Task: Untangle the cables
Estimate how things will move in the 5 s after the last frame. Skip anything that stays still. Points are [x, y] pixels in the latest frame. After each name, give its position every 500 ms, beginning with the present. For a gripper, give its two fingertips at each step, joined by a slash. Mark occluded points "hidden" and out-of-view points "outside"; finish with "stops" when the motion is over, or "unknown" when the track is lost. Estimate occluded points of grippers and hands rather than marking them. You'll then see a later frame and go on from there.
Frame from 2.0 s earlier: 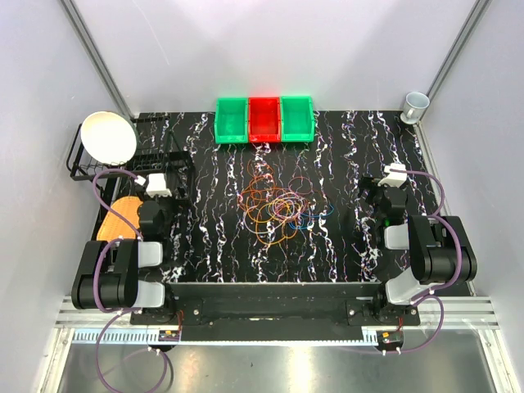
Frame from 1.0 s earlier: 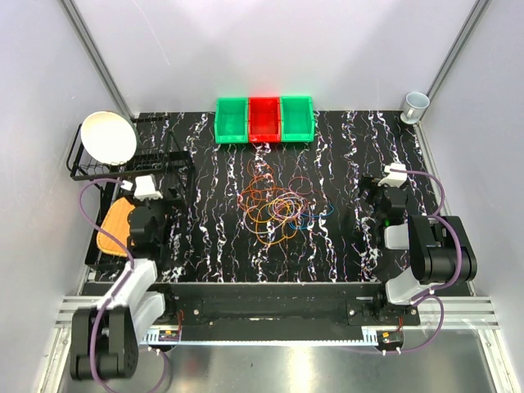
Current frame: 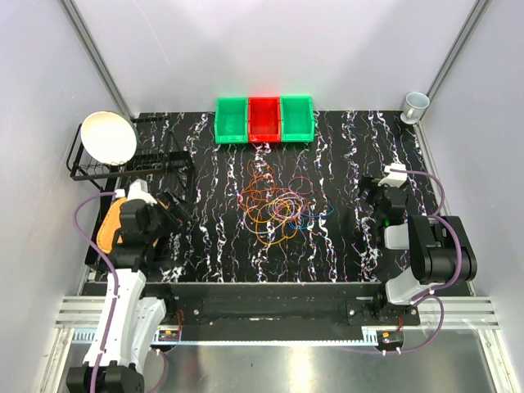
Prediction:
yellow cable: [273, 221] [273, 221] [273, 221] [273, 221] [273, 221] [273, 221] [273, 221] [273, 221] [273, 221] [270, 220] [271, 198]
robot's left gripper: [174, 218]/[194, 205] [192, 215]/[208, 203] [214, 207]/[238, 204] [205, 200]/[234, 201] [227, 210]/[253, 211] [236, 212]/[260, 213] [255, 212]/[273, 215] [258, 206]/[273, 208] [255, 211]/[264, 212] [259, 212]/[259, 212] [264, 159]/[264, 159]
robot's right gripper: [362, 179]/[387, 182] [365, 179]/[390, 183] [365, 145]/[391, 152] [337, 150]/[356, 161] [311, 178]/[329, 186] [316, 188]/[336, 195] [317, 198]/[337, 206] [317, 200]/[336, 207] [315, 203]/[334, 210] [313, 204]/[332, 212] [314, 196]/[333, 202]

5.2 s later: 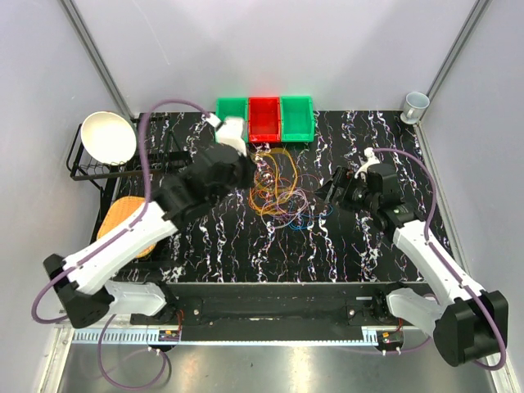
yellow cable: [273, 182] [274, 232] [274, 240] [274, 240] [274, 239] [274, 231] [267, 222] [262, 224] [260, 240] [258, 246] [263, 223]
robot's left gripper: [256, 167]/[257, 167] [245, 199]/[271, 205] [237, 228]/[260, 232] [243, 229]/[267, 233] [248, 223]/[268, 226] [259, 219]/[259, 219] [256, 201]/[256, 201] [247, 206]/[247, 206] [252, 221]/[252, 221] [252, 223]/[252, 223] [219, 200]/[247, 214]
robot's right gripper: [315, 193]/[334, 199] [313, 195]/[331, 200] [297, 218]/[317, 222] [298, 219]/[318, 223] [299, 221]/[319, 225] [299, 223]/[319, 227] [294, 203]/[314, 204] [285, 205]/[299, 198] [266, 219]/[278, 211] [258, 222]/[261, 219] [273, 205]/[273, 205]

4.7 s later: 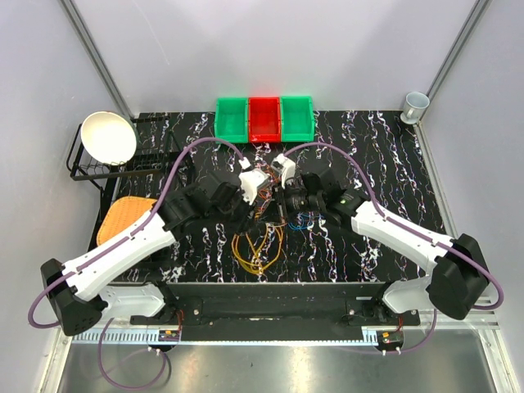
yellow cable: [257, 245] [267, 207] [281, 169] [297, 134] [307, 111] [314, 96] [304, 102] [301, 106] [297, 117] stops
robot's left gripper: [248, 219]/[255, 225] [205, 199]/[234, 211] [185, 203]/[216, 210] [181, 202]/[213, 209] [178, 202]/[211, 208] [178, 202]/[210, 207] [177, 202]/[209, 206] [177, 201]/[209, 205] [177, 201]/[209, 205] [177, 202]/[210, 206] [184, 204]/[215, 208]
robot's right gripper: [259, 219]/[259, 219] [280, 190]/[280, 190] [293, 146]/[293, 146] [314, 110]/[314, 110] [315, 80]/[315, 80] [332, 80]/[332, 80] [322, 87]/[322, 87] [316, 92]/[316, 92] [297, 91]/[318, 94] [305, 105]/[328, 110] [316, 140]/[339, 150]

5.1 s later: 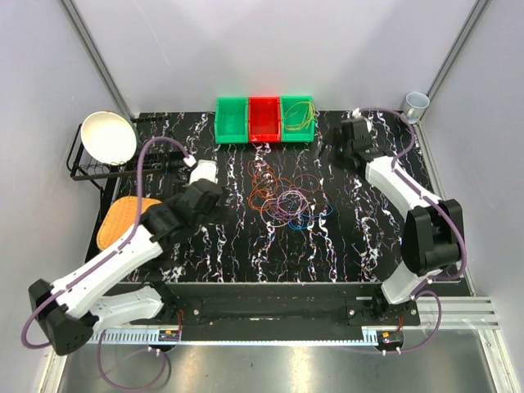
robot's left gripper: [191, 205]/[221, 209] [237, 206]/[261, 209] [276, 202]/[296, 205] [278, 206]/[294, 208] [271, 210]/[286, 211] [264, 210]/[285, 210] [265, 211]/[284, 211] [264, 212]/[283, 212] [264, 213]/[281, 212] [272, 214]/[273, 214] [272, 205]/[272, 205]
robot's right gripper: [316, 155]/[338, 165] [320, 179]/[342, 189] [323, 191]/[346, 201] [324, 194]/[346, 204] [322, 196]/[344, 206] [321, 196]/[343, 206] stops

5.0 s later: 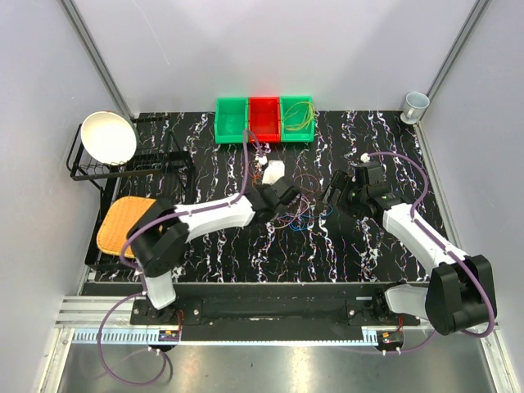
pink cable: [296, 196] [293, 133] [263, 174] [255, 161] [244, 166] [236, 165] [236, 162] [245, 159] [248, 158] [255, 165] [261, 180]
white cable: [285, 209] [283, 213] [276, 218] [275, 218] [275, 218] [275, 218] [273, 214] [261, 208] [251, 222] [263, 228] [264, 231]
blue cable: [306, 215] [299, 215] [297, 218] stops
robot's left gripper: [272, 205]/[272, 205] [269, 127]/[269, 127] [253, 172]/[253, 172] [233, 144]/[233, 144] [219, 153]/[219, 153] [212, 152]/[212, 152] [210, 152]/[210, 152] [219, 147]/[219, 147] [228, 144]/[228, 144] [244, 161]/[244, 161] [255, 202]/[257, 202]
robot's right gripper: [320, 200]/[341, 210] [320, 197]/[342, 207] [315, 184]/[335, 189] [275, 211]/[289, 205] [255, 207]/[273, 199] [250, 207]/[257, 204] [248, 183]/[248, 183] [250, 121]/[250, 121] [249, 110]/[249, 110] [250, 121]/[250, 121] [256, 159]/[256, 159]

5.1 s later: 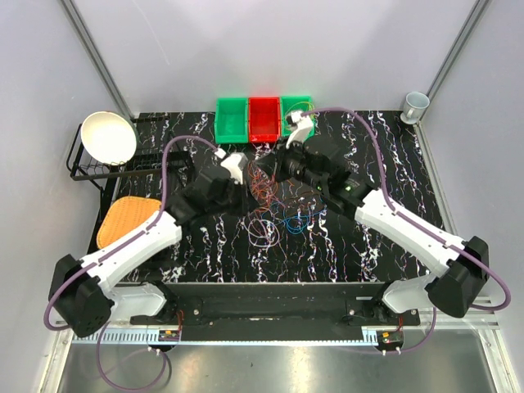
pink cable: [262, 182] [264, 192] [265, 191] [267, 190] [267, 190] [267, 190] [266, 187] [263, 180] [259, 170] [253, 169] [248, 160]
white cable: [264, 232] [264, 232] [264, 232] [264, 232] [264, 232] [264, 232] [264, 231] [261, 222] [245, 198] [246, 196] [238, 196]
robot's left gripper: [256, 204]/[258, 204] [238, 218]/[262, 220] [237, 210]/[261, 214] [248, 204]/[271, 209] [252, 201]/[274, 210] [252, 202]/[275, 211] [273, 200]/[273, 200] [267, 175]/[267, 175] [247, 144]/[247, 144] [245, 150]/[245, 150] [227, 149]/[227, 149]
robot's right gripper: [256, 162]/[256, 162] [259, 184]/[259, 184] [260, 160]/[260, 160] [262, 164]/[262, 164] [265, 166]/[265, 166] [265, 165]/[265, 165] [265, 163]/[265, 163] [265, 161]/[291, 157] [276, 189]/[302, 190] [254, 206]/[272, 201] [304, 171]/[328, 167]

